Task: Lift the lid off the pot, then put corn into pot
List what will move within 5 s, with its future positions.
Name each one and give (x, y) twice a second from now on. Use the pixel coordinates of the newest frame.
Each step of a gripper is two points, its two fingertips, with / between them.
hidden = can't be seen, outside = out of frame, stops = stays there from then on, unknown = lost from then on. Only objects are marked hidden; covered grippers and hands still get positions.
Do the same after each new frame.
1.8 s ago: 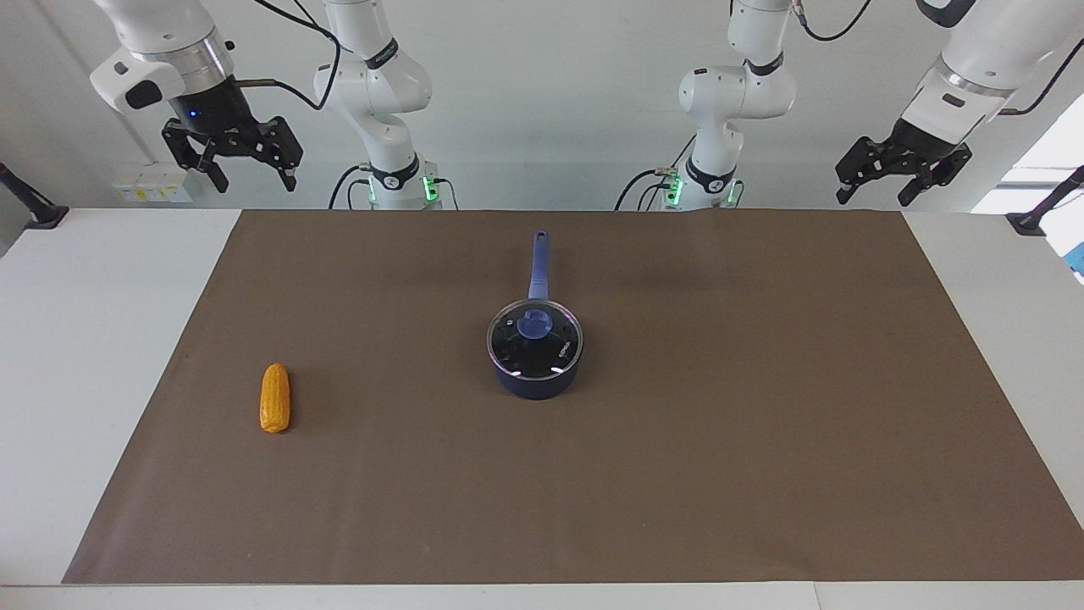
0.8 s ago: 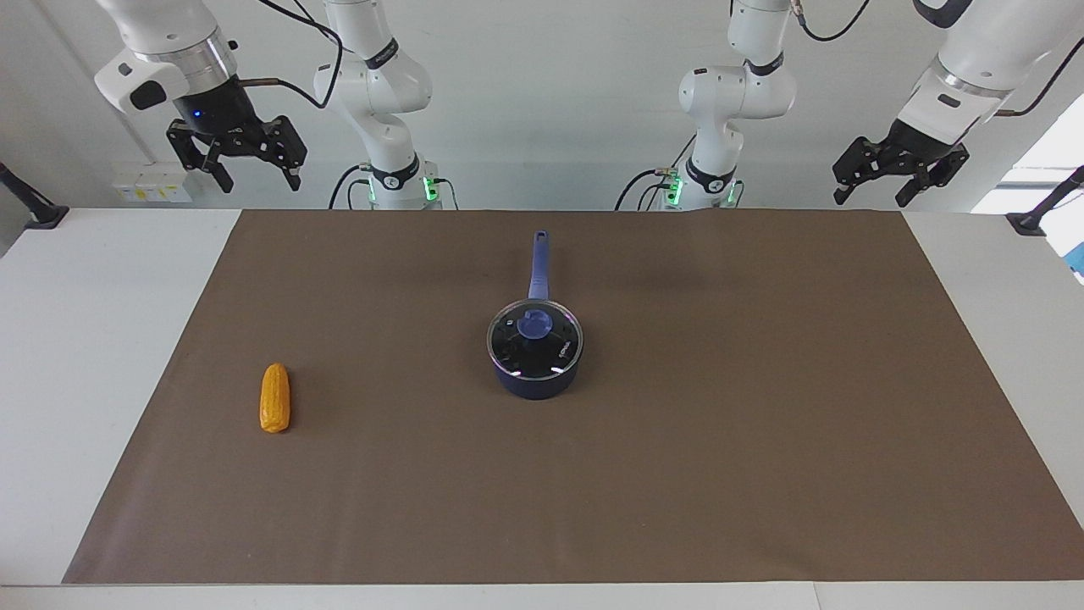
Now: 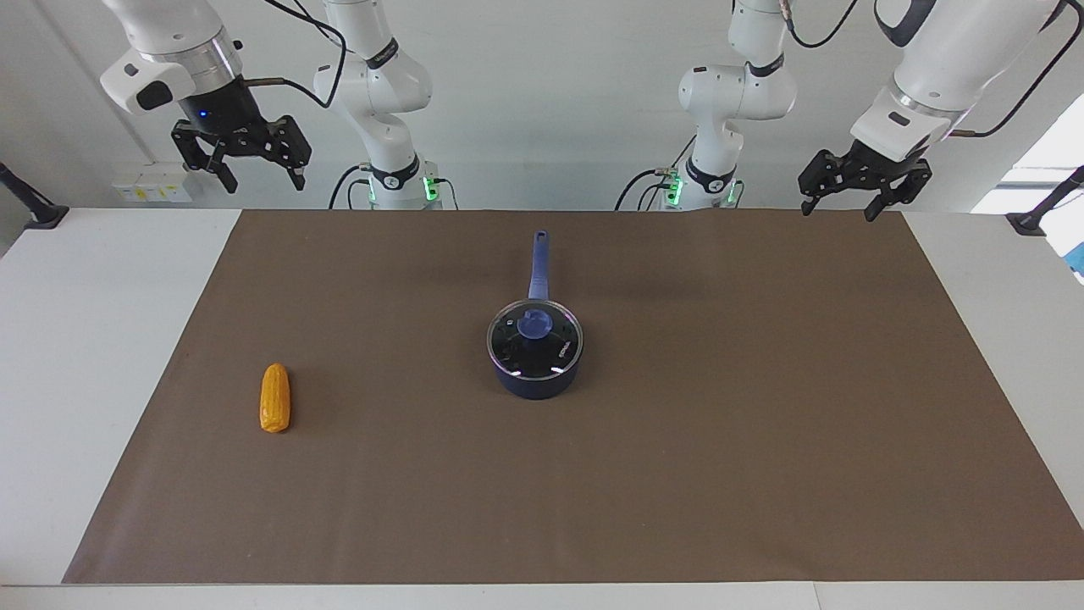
robot's left gripper: (803, 215)/(862, 221) (760, 244)/(818, 250) (699, 269)/(755, 273) (640, 294)/(694, 295) (569, 308)/(620, 304) (529, 311)/(579, 307) (506, 333)/(554, 326) (507, 334)/(555, 328) (506, 339)/(554, 331) (512, 337)/(556, 330) (519, 337)/(552, 332)
robot's right gripper: (236, 188)/(299, 186) (237, 189)/(301, 186) (228, 187)/(290, 186) (205, 220)/(266, 223) (200, 294)/(256, 299) (206, 364)/(259, 369) (223, 396)/(276, 396) (234, 417)/(289, 404) (243, 418)/(296, 405) (264, 411)/(291, 404) (256, 409)/(278, 404)

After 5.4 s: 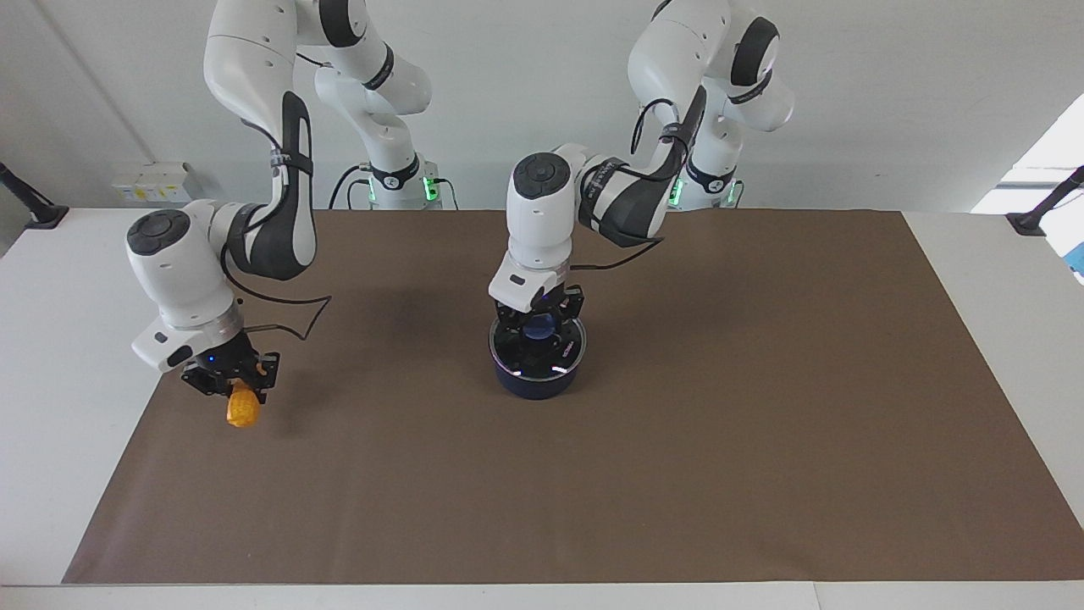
yellow corn cob: (247, 393) (247, 363) (280, 339) (334, 321) (422, 314) (490, 315) (516, 329) (525, 340) (530, 345) stops
glass lid with blue knob: (539, 339) (559, 339) (614, 348) (690, 356) (766, 355) (791, 357) stops
robot's left gripper: (522, 337)/(555, 331) (546, 333)/(581, 326) (631, 346)/(667, 344) (718, 354)/(755, 356) (775, 351)/(810, 356) (783, 352)/(816, 358) (774, 350)/(819, 358) (789, 341)/(841, 350) (812, 302)/(868, 310) (835, 251)/(893, 254) (830, 220)/(887, 222)
robot's right gripper: (236, 401)/(260, 398) (242, 367)/(265, 367) (287, 334)/(310, 337) (365, 324)/(386, 330) (431, 319)/(451, 325) (475, 321)/(496, 325) (510, 333)/(531, 337) (525, 347)/(544, 349) stops

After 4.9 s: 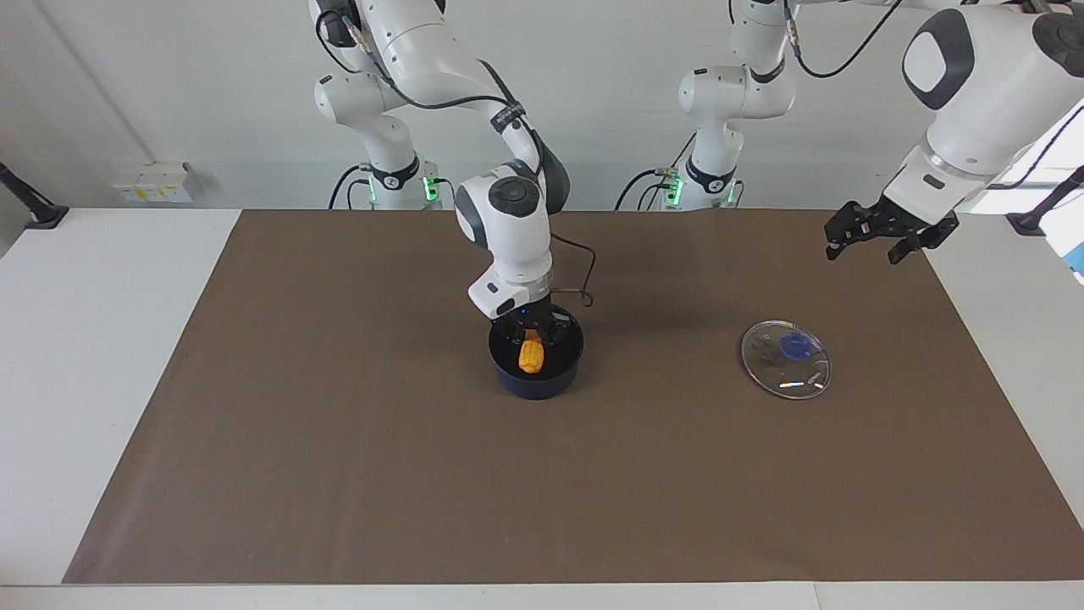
robot's right gripper: (525, 351)/(544, 353) (523, 351)/(545, 353) (520, 353)/(551, 354) (486, 345)/(522, 346) (409, 283)/(453, 284) (295, 245)/(351, 247) (239, 217)/(299, 221) (201, 184)/(260, 189) (208, 183)/(268, 188) (211, 184)/(271, 189) (217, 189)/(278, 192)

